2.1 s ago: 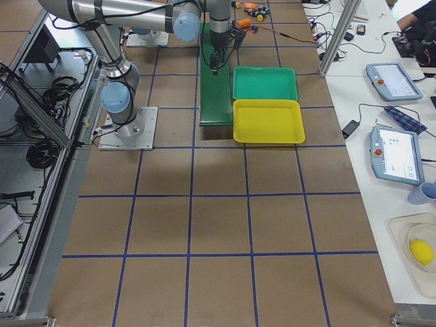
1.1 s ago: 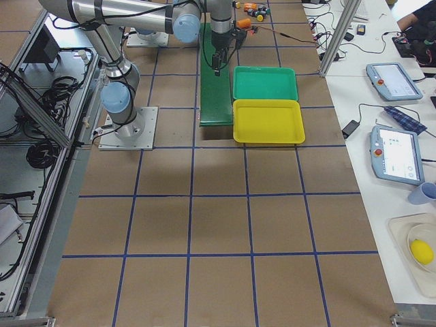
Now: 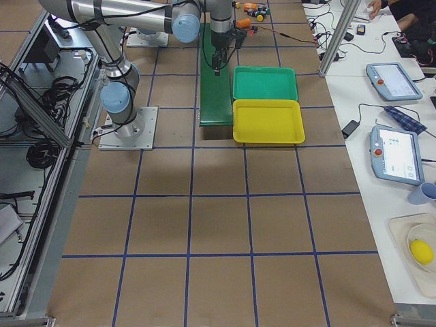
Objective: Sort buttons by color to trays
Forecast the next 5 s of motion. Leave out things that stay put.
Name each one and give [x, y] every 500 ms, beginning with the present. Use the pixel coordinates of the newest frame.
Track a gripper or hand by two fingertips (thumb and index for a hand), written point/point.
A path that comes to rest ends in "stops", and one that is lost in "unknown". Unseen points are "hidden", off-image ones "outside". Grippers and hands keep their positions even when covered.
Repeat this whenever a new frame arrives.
plain orange cylinder: [243, 23] [243, 23] [243, 23] [243, 23] hidden hidden hidden hidden [212, 26] [213, 29] [214, 31]
robot's left gripper: outside/[238, 2] [236, 7]/[240, 14] [239, 16]/[244, 23] [241, 21]/[246, 28] [240, 22]/[243, 25] [233, 10]/[236, 14] [214, 16]/[219, 20] [206, 23]/[212, 27] [209, 27]/[216, 31] [211, 21]/[223, 27] [218, 5]/[225, 13]

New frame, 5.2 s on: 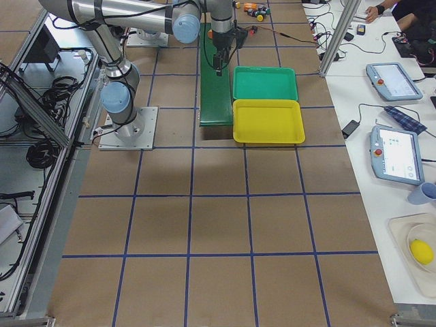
plain orange cylinder: [214, 32] [214, 34] [214, 36] [214, 39] [214, 41] [214, 43] [214, 45] [214, 47] [214, 48] stops
robot's left gripper: outside/[229, 7] outside outside/[237, 3] [238, 3]/[235, 10] [234, 7]/[233, 10] [229, 4]/[229, 6] [220, 14]/[220, 17] [212, 24]/[213, 26] [214, 30]/[215, 32] [216, 29]/[218, 34] [221, 14]/[224, 21]

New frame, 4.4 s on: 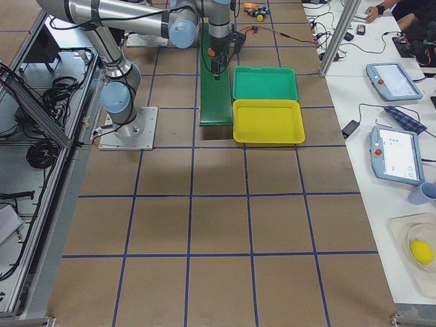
plain orange cylinder: [215, 50] [215, 51] [215, 53] [215, 55] [215, 57] [215, 59] [215, 62] [215, 64] [215, 66] [216, 69] [216, 71]
orange cylinder with white print: [251, 7] [251, 7] [251, 7] [251, 7] [251, 7] [251, 7] [249, 6] [247, 4] [244, 2] [236, 8] [224, 20]
person's hand with wristwatch: [366, 12]/[365, 20] [366, 12]/[365, 20] [366, 12]/[365, 20] [366, 12]/[365, 20] [366, 12]/[365, 20] [369, 7]/[365, 10] stops
robot's left gripper: [215, 31]/[216, 34] [220, 19]/[223, 26] [228, 4]/[230, 11] [246, 1]/[245, 8] [252, 0]/[249, 7] [251, 2]/[246, 8] [251, 6]/[246, 11] [247, 5]/[244, 8] [243, 0]/[241, 3] [231, 7]/[230, 10] [221, 17]/[220, 21]
robot's right gripper: [225, 68]/[218, 80] [224, 68]/[218, 80] [225, 67]/[218, 80] [223, 70]/[216, 81] [222, 71]/[215, 82] [222, 71]/[215, 82] [222, 70]/[215, 82] [222, 70]/[215, 82] [222, 71]/[215, 82] [219, 73]/[212, 84] [217, 74]/[210, 85]

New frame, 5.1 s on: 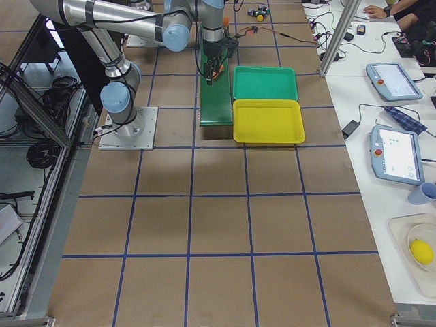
plain orange cylinder: [216, 72] [216, 74] [216, 76] [217, 79] [216, 81] [216, 84] [216, 86] [217, 89] [217, 91] [217, 94] [217, 96]
robot's left gripper: [220, 18]/[219, 22] [217, 24]/[212, 27] [214, 28]/[208, 30] [216, 30]/[208, 33] [223, 15]/[213, 20] [237, 3]/[233, 8] [247, 5]/[244, 10] [252, 10]/[248, 15] [251, 13]/[248, 17] [244, 10]/[243, 12] [227, 11]/[226, 13]
robot's right gripper: [217, 74]/[210, 85] [218, 73]/[211, 84] [220, 72]/[213, 84] [220, 72]/[213, 84] [220, 72]/[214, 83] [221, 72]/[214, 83] [220, 72]/[213, 83] [220, 72]/[213, 84] [215, 74]/[208, 85] [215, 69]/[208, 81] [217, 62]/[211, 76]

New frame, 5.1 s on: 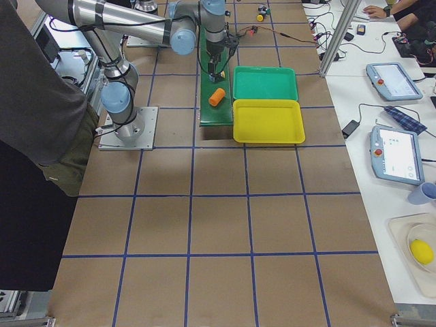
plain orange cylinder: [217, 97] [217, 100] [217, 103] [217, 106] [217, 108] [218, 111] [218, 114] [219, 120] [220, 126] [217, 139] [211, 157]
yellow push button: [218, 76] [219, 78] [219, 80] [220, 82] [221, 83] [236, 83] [255, 84] [263, 99] [272, 114] [275, 120] [275, 120]
robot's left gripper: [225, 12]/[223, 14] [210, 21]/[208, 24] [210, 26]/[209, 29] [218, 16]/[217, 22] [240, 2]/[237, 8] [252, 0]/[248, 6] [263, 2]/[257, 7] [263, 5]/[257, 10] [262, 8]/[259, 12] [261, 8]/[259, 10] [258, 3]/[256, 5]
robot's right gripper: [217, 62]/[212, 76] [220, 63]/[217, 77] [220, 72]/[218, 84] [217, 79]/[214, 91] [214, 84]/[213, 90] [223, 80]/[221, 84] [251, 84]/[249, 89] [271, 101]/[270, 106] [273, 112]/[272, 118] [273, 106]/[271, 119] [262, 94]/[260, 107]

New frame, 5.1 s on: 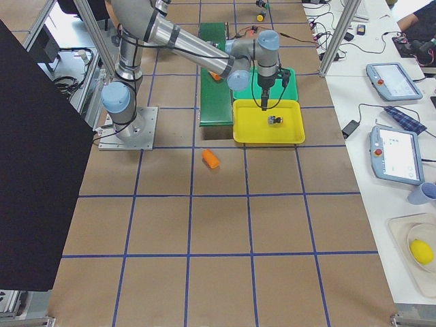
plain orange cylinder: [211, 159] [203, 163] [200, 165] [202, 164] [204, 162] [207, 161] stops
orange cylinder with white print: [215, 73] [215, 75] [215, 77] [215, 80] [215, 83] [215, 86] [216, 88] [216, 91] [216, 93] [216, 96] [216, 98]
green push button: [213, 46] [213, 48] [213, 50] [213, 53] [213, 55] [213, 57] [213, 59] [213, 61] [213, 64] [213, 66] [213, 69]
robot's left gripper: [258, 2]/[256, 4] outside/[245, 1] [224, 9]/[223, 12] [212, 24]/[212, 27] [211, 30]/[212, 34] [222, 14]/[222, 22] [242, 1]/[240, 8] [257, 5]/[251, 11] [262, 10]/[252, 14] [266, 11]/[255, 14] [267, 14]/[256, 16]
robot's right gripper: [259, 91]/[257, 104] [229, 65]/[225, 78] [218, 62]/[214, 75] [217, 58]/[213, 72] [215, 61]/[211, 75] [214, 63]/[211, 77] [214, 64]/[211, 77] [215, 63]/[212, 76] [215, 63]/[212, 76] [217, 64]/[213, 77] [218, 65]/[215, 78]

